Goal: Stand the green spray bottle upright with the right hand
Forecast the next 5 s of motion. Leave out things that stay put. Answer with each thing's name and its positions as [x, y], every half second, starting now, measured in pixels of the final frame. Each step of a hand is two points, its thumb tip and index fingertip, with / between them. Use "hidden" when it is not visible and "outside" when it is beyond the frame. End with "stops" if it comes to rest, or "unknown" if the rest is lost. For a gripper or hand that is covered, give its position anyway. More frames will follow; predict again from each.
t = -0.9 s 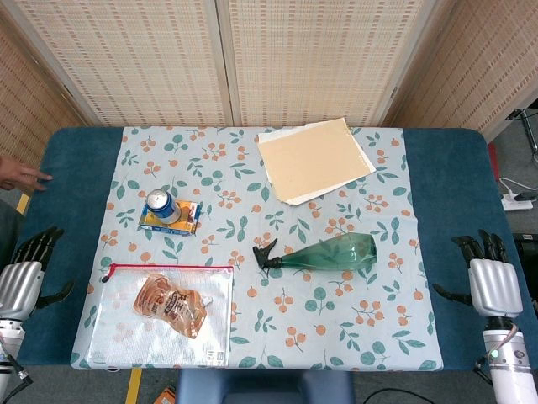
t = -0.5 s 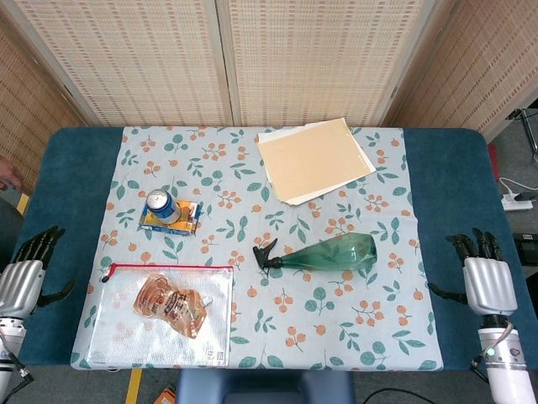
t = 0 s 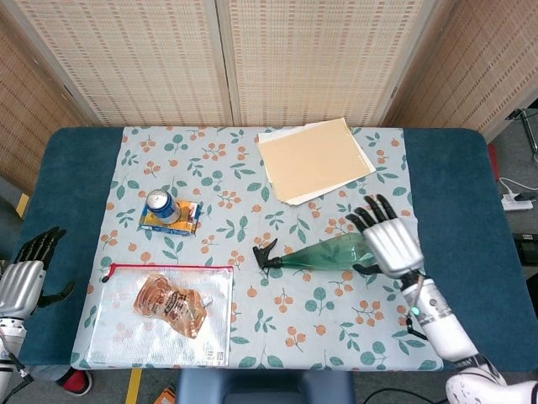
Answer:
green spray bottle: [324, 254] [324, 254] [324, 254] [324, 254] [324, 254] [324, 256] [324, 259] [319, 255] [310, 251] [301, 247] [294, 246]
right robot hand: [353, 267]/[346, 216] [311, 273]/[288, 234] [317, 275]/[294, 238] [306, 278]/[284, 244] [303, 279]/[281, 247] [300, 277]/[280, 250] [297, 275]/[278, 251] [291, 271]/[275, 243] [282, 263]/[274, 229] [276, 257]/[277, 222] [277, 252]/[291, 217]

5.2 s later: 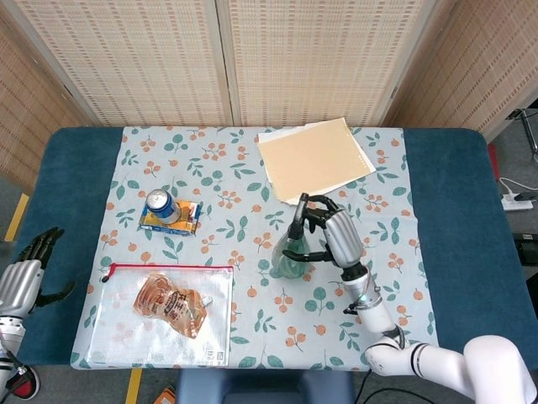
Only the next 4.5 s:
green spray bottle: [292, 247] [292, 257] [292, 259] [292, 259] [294, 258] stops
right robot hand: [282, 252]/[303, 215] [284, 264]/[301, 226] [285, 268]/[301, 230] [284, 269]/[286, 236] [290, 268]/[287, 232] [294, 274]/[290, 226] [301, 281]/[296, 228] [324, 286]/[316, 231] [363, 283]/[355, 226] [411, 275]/[411, 217]

